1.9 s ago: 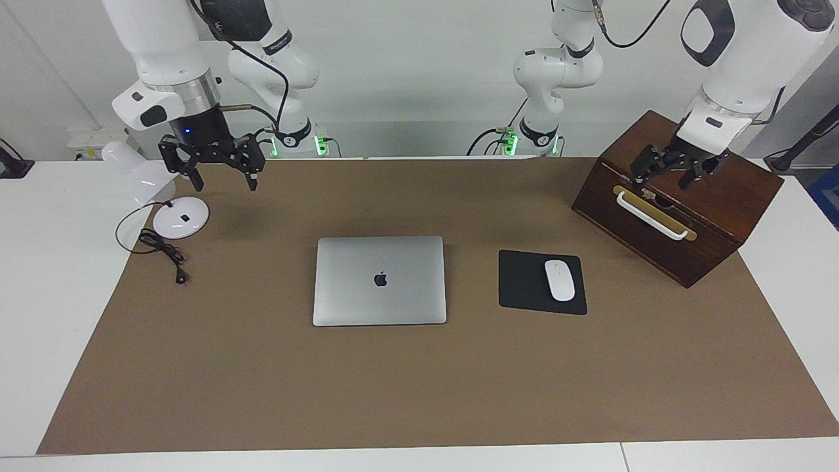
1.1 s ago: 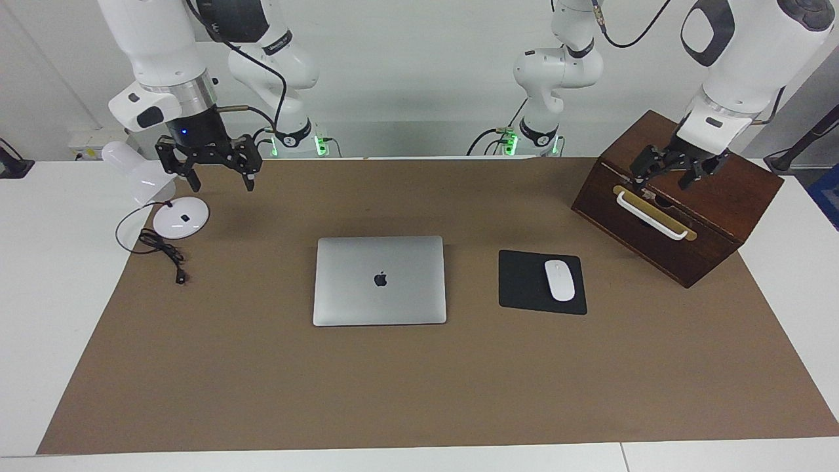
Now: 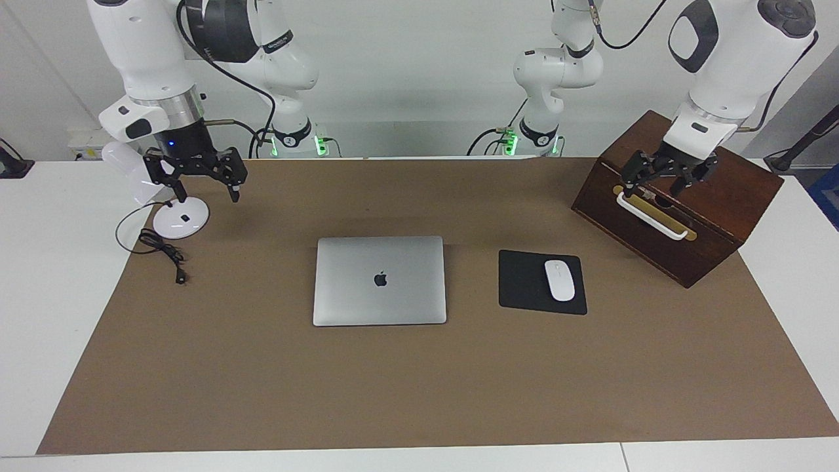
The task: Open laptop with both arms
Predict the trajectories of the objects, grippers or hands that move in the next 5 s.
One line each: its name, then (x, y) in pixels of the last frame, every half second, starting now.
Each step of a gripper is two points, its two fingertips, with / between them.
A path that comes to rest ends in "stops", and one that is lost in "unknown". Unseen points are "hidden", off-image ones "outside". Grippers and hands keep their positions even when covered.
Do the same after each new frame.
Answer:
robot's left gripper: (630, 193)/(673, 192) (635, 196)/(667, 194) (650, 199)/(651, 198) (639, 206)/(639, 206) (595, 219)/(596, 219) (548, 219)/(548, 219) (511, 215)/(511, 215) (484, 210)/(485, 210) (467, 214)/(468, 214) (457, 222)/(457, 222) (453, 223)/(454, 223)
robot's right gripper: (185, 199)/(234, 199) (176, 213)/(223, 210) (177, 229)/(222, 223) (213, 248)/(252, 240) (270, 251)/(303, 242) (299, 245)/(323, 238) (328, 235)/(345, 231) (333, 230)/(352, 226) (345, 222)/(365, 218) (349, 223)/(372, 220) (349, 224)/(372, 221)

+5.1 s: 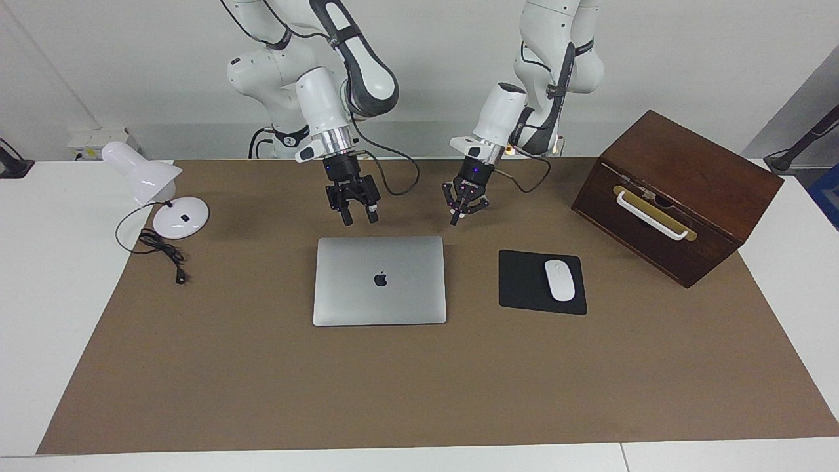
robot's left gripper: (452, 225)/(452, 225) (443, 235)/(444, 235) (440, 241)/(441, 242) (438, 245)/(438, 246) (436, 253)/(437, 253) stops
robot's right gripper: (350, 225)/(373, 222) (353, 223)/(377, 221) (351, 218)/(376, 215) (338, 212)/(362, 208) (330, 202)/(352, 198) (336, 201)/(357, 195) (335, 207)/(355, 201) (342, 209)/(362, 202) (343, 212)/(361, 203) (348, 220)/(366, 211) (353, 232)/(372, 224)

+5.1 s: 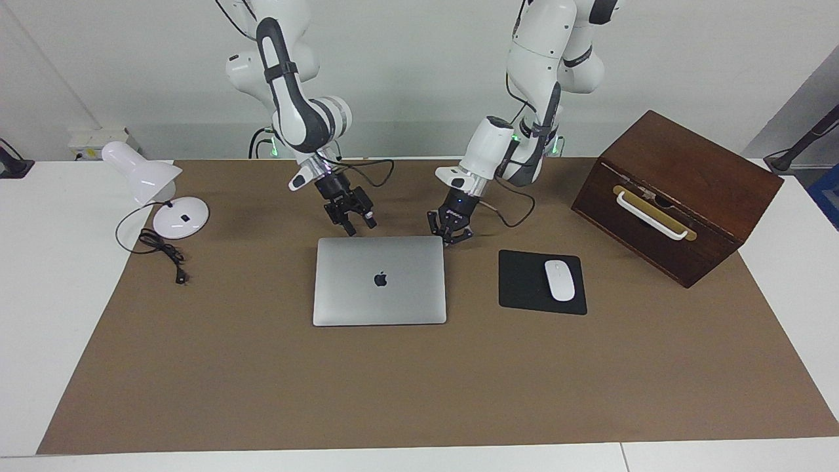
robot's right gripper: (355, 234)/(374, 227) (357, 236)/(376, 228) (359, 240)/(379, 232) (361, 245)/(380, 238) (363, 249)/(382, 241) (369, 252)/(390, 243) (378, 259)/(399, 248) (380, 266)/(401, 253) (384, 270)/(405, 254) (378, 278)/(397, 261) (379, 284)/(396, 267)

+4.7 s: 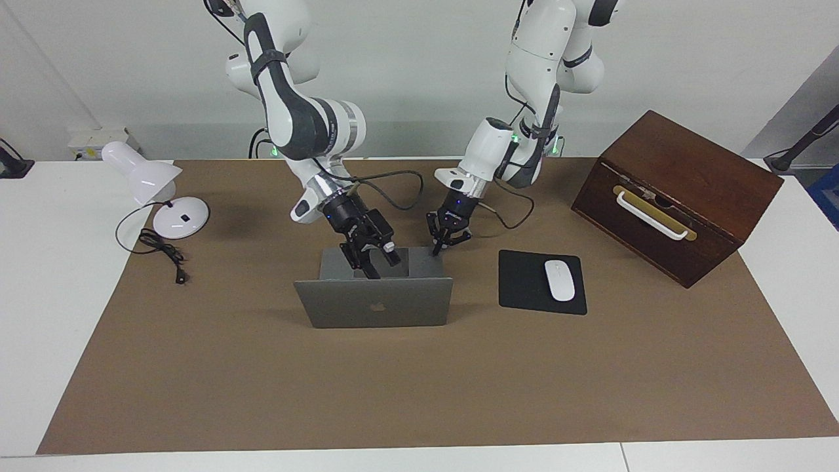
robot's left gripper: (435, 255)/(435, 255) (435, 255)/(435, 255) (435, 255)/(435, 255) (435, 255)/(435, 255) (439, 261)/(440, 261) (439, 261)/(439, 261) (434, 257)/(434, 257) (430, 249)/(430, 249) (432, 241)/(432, 241) (441, 241)/(442, 241) (454, 239)/(454, 239)
robot's right gripper: (377, 280)/(396, 264) (379, 286)/(396, 270) (385, 287)/(400, 272) (425, 265)/(440, 250) (423, 269)/(440, 249) (408, 277)/(432, 255) (366, 307)/(394, 283) (309, 306)/(344, 285) (259, 267)/(297, 249) (184, 221)/(229, 208) (150, 187)/(202, 184)

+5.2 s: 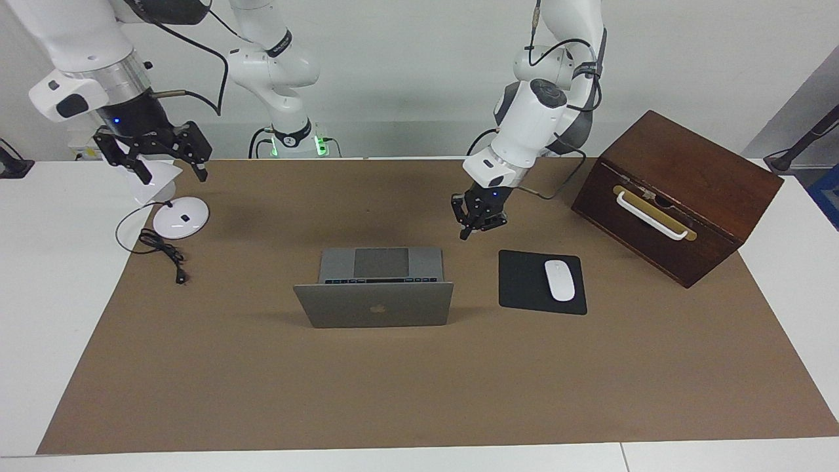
robot's left gripper: (463, 237)/(464, 238) (492, 223)/(492, 223) (526, 200)/(526, 201) (576, 185)/(576, 185) (593, 177)/(628, 181) (625, 174)/(667, 174) (647, 170)/(689, 168) (668, 162)/(712, 160) (674, 160)/(718, 159) (658, 178)/(702, 178) (630, 184)/(674, 186)
robot's right gripper: (150, 180)/(201, 178) (167, 173)/(215, 172) (179, 180)/(226, 179) (182, 174)/(229, 173) (192, 170)/(239, 168) (179, 169)/(225, 167) (179, 170)/(226, 168) (167, 168)/(216, 169) stops

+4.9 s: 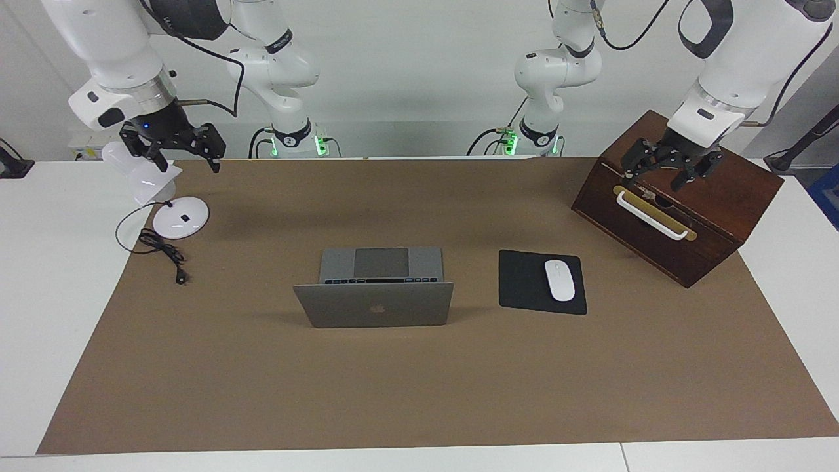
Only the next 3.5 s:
robot's left gripper: (630, 184)/(674, 186) (634, 183)/(678, 185) (639, 183)/(682, 184) (647, 182)/(690, 182) (646, 181)/(689, 181) (640, 192)/(683, 193) (642, 193)/(685, 191) (647, 190)/(691, 189)

